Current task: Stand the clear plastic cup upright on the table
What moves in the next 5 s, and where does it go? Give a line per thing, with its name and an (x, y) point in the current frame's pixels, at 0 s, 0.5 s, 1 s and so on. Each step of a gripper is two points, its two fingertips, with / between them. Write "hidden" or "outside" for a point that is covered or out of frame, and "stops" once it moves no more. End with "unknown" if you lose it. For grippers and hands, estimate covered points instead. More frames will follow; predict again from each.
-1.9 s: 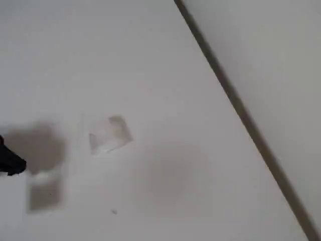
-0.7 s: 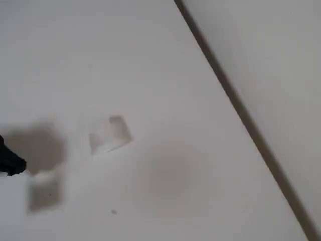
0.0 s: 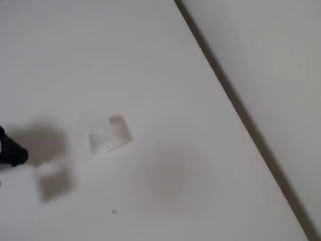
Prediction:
clear plastic cup: (94, 133) (94, 133) (94, 133) (94, 133) (94, 133) (99, 112) (103, 91) (100, 100) (95, 117) (90, 133) (89, 136)
black robot gripper: (28, 153)/(26, 158) (48, 123)/(32, 144) (68, 92)/(38, 131) (92, 111)/(57, 134) (115, 130)/(77, 138) (114, 99)/(88, 125) (112, 68)/(99, 112) (102, 76)/(103, 122) (90, 94)/(104, 138) (78, 111)/(106, 154) (75, 99)/(103, 156)

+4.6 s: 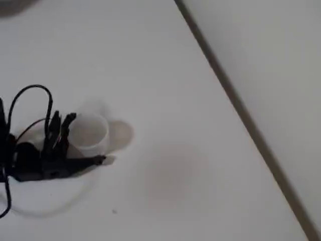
black robot gripper: (76, 114)/(106, 158) (74, 96)/(103, 156) (73, 77)/(99, 154) (53, 106)/(52, 146) (39, 129)/(28, 145) (31, 140)/(26, 149) (27, 147)/(25, 152) stops

